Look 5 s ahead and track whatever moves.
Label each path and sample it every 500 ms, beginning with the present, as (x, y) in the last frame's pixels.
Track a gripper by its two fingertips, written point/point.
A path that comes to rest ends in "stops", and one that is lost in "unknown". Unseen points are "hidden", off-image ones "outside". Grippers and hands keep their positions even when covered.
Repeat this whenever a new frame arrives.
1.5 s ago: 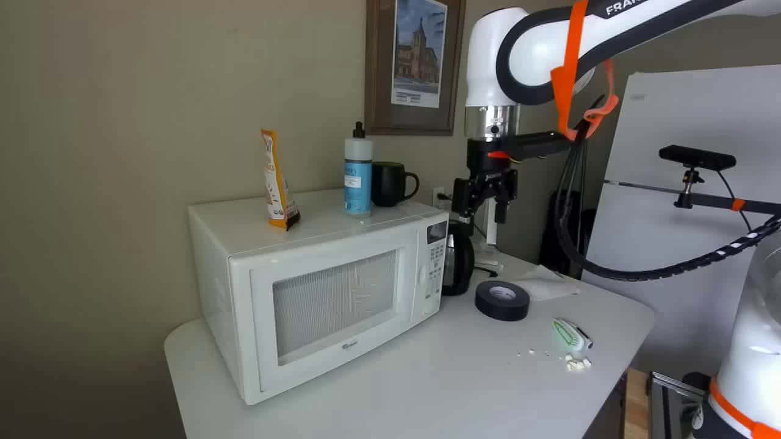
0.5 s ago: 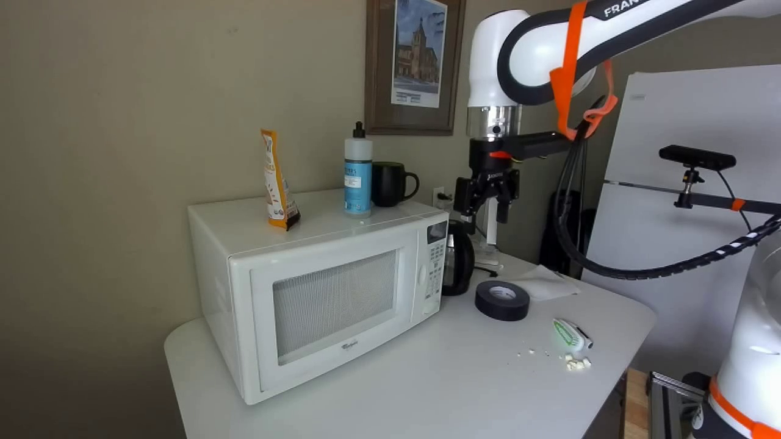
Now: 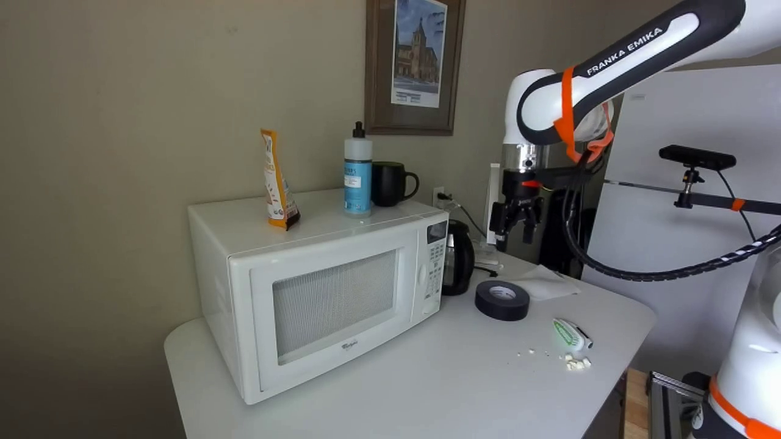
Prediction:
gripper: (527, 244)/(503, 252) (562, 272)/(537, 276) (563, 273)/(538, 278) (596, 295)/(573, 300) (613, 313)/(585, 318) (612, 314)/(584, 318) (605, 312)/(581, 317) (597, 319)/(583, 322) (585, 324)/(573, 326) (579, 330)/(571, 331) (578, 319)/(574, 321)

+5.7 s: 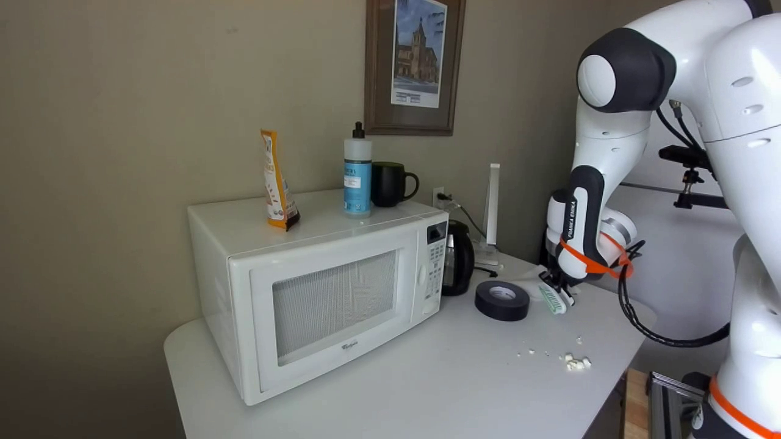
gripper: (563, 289)/(557, 291) (553, 285)/(548, 288) (532, 275)/(527, 279) (533, 272)/(529, 277) (525, 259)/(523, 264) (510, 243)/(509, 249) (510, 261)/(509, 266) (507, 261)/(506, 266) (507, 266)/(506, 272) (506, 272)/(505, 277) (501, 273)/(501, 279)

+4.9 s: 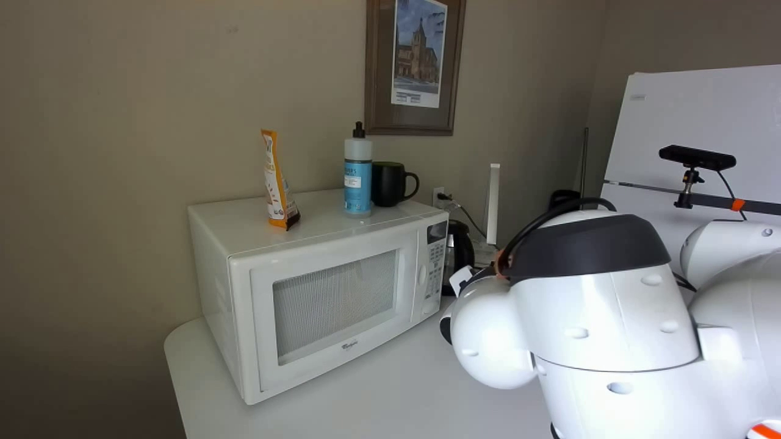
gripper: (503, 274)/(502, 280) (497, 272)/(497, 278) (499, 274)/(498, 281) (498, 264)/(498, 288) (499, 261)/(498, 289) (500, 264)/(497, 292) (502, 258)/(493, 287) (507, 244)/(495, 272) (505, 251)/(495, 278) (505, 270)/(498, 296) (514, 286)/(507, 310)

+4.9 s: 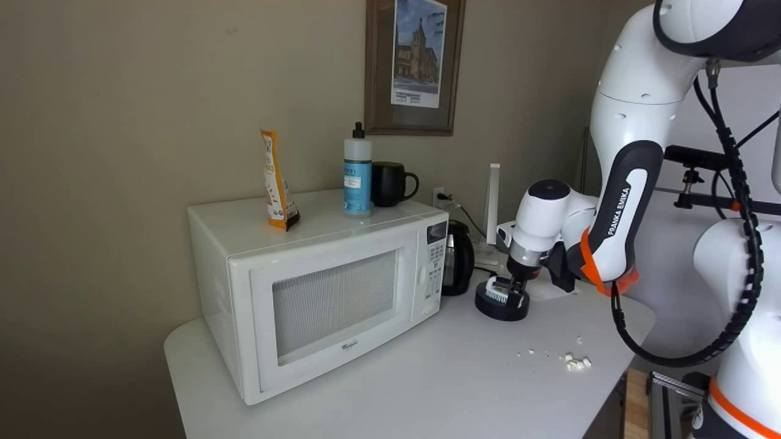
gripper: (514, 287)/(508, 313) (513, 285)/(506, 309) (524, 281)/(514, 303) (518, 250)/(513, 268) (515, 242)/(511, 257) (526, 251)/(522, 266) (528, 264)/(526, 278) (534, 271)/(531, 284) (526, 271)/(520, 283) (522, 271)/(516, 283) (516, 275)/(508, 286)

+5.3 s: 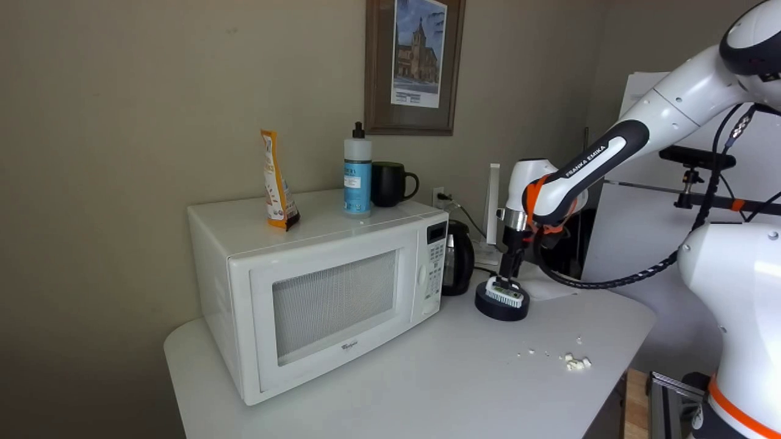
white and green scrub brush: (505, 293) (505, 293) (506, 292) (511, 291) (535, 294) (573, 299) (588, 305) (585, 307) (582, 316) (584, 324) (581, 330)
gripper: (513, 279)/(505, 290) (508, 289)/(500, 298) (506, 294)/(501, 299) (508, 291)/(504, 297) (535, 294)/(531, 300) (576, 301)/(570, 306) (589, 305)/(581, 309) (587, 304)/(579, 309) (584, 318)/(577, 324) (597, 322)/(588, 329) (580, 329)/(572, 336)

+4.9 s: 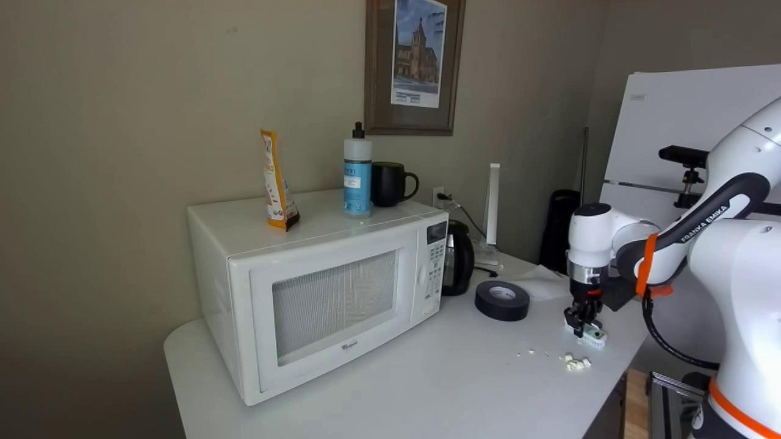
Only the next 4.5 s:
white and green scrub brush: (586, 330) (570, 330) (553, 340) (549, 334) (548, 326) (546, 318) (531, 313) (519, 310) (533, 326) (543, 319)
gripper: (587, 328)/(578, 335) (569, 330)/(563, 337) (551, 341)/(548, 349) (530, 347)/(528, 356) (531, 327)/(528, 336) (544, 317)/(541, 326) (531, 313)/(523, 319) (516, 304)/(502, 308) (541, 325)/(525, 329) (546, 317)/(528, 319)

